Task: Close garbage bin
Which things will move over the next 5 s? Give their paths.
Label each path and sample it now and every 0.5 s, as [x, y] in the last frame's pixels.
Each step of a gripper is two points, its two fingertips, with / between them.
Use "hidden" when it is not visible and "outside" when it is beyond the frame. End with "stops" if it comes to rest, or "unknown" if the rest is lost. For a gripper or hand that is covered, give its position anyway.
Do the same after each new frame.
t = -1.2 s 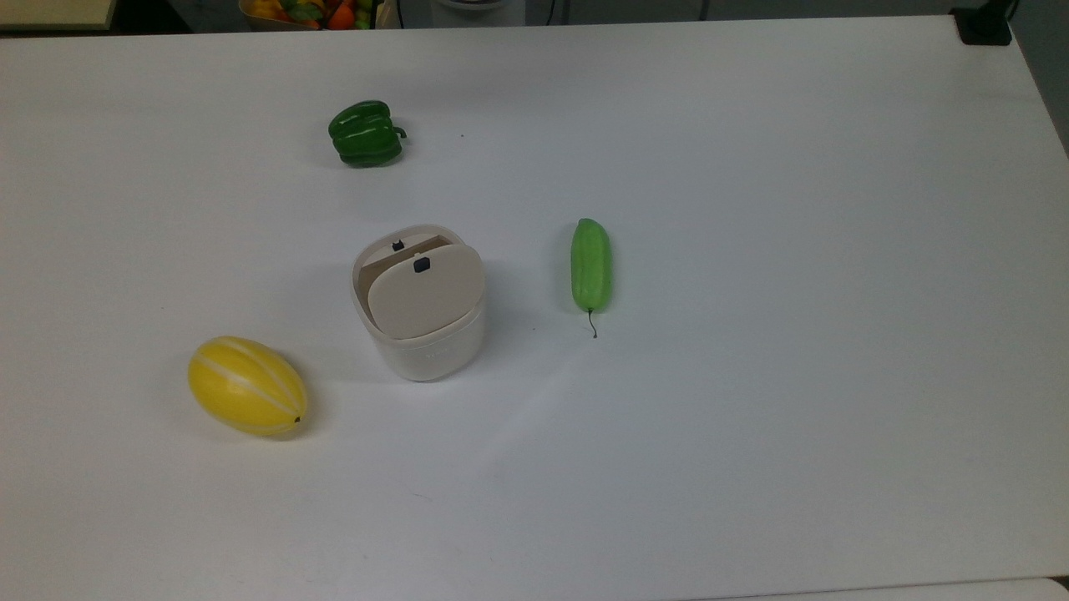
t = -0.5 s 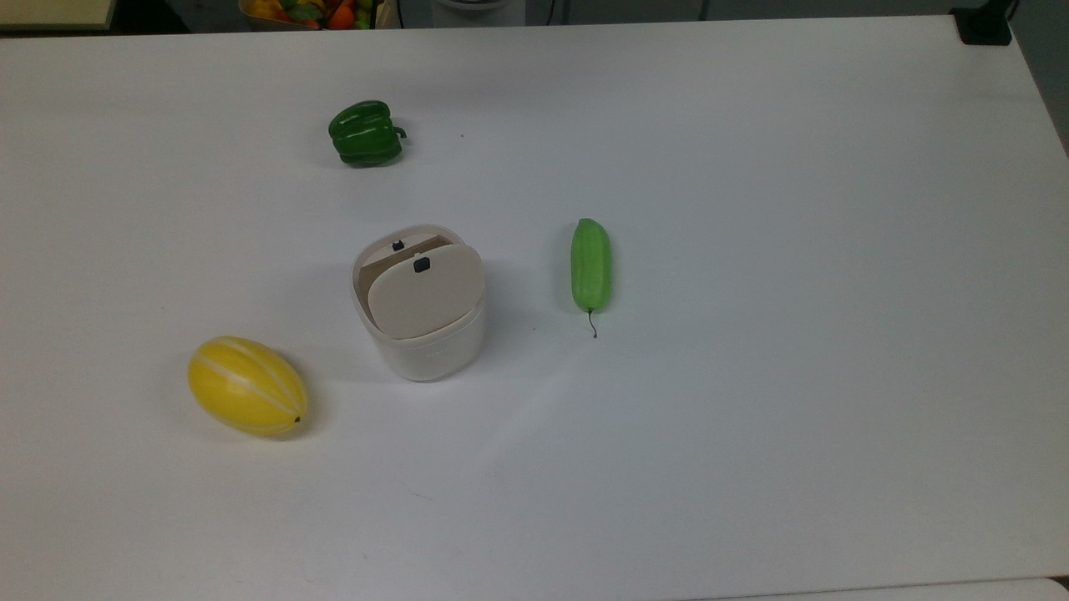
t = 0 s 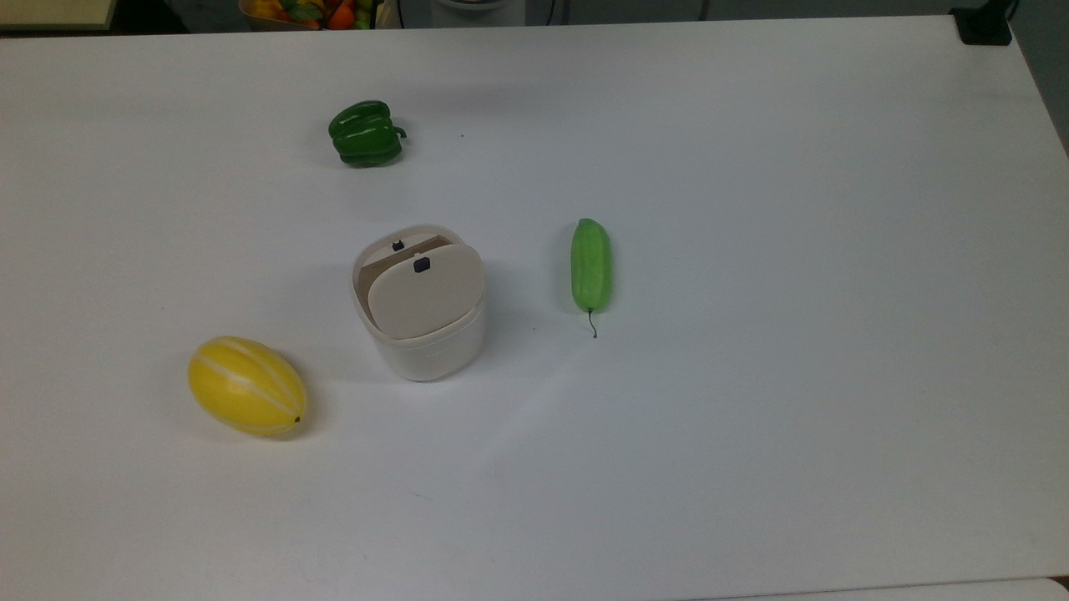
gripper: outside [326, 32]/[384, 25] [337, 70]/[338, 70] [369, 178]/[370, 178] [402, 275]/[403, 275] [423, 298]/[424, 298] [414, 247]/[414, 247] [392, 245]/[393, 244] [388, 253]/[389, 253] [381, 246]/[382, 246] [303, 111]/[322, 110]

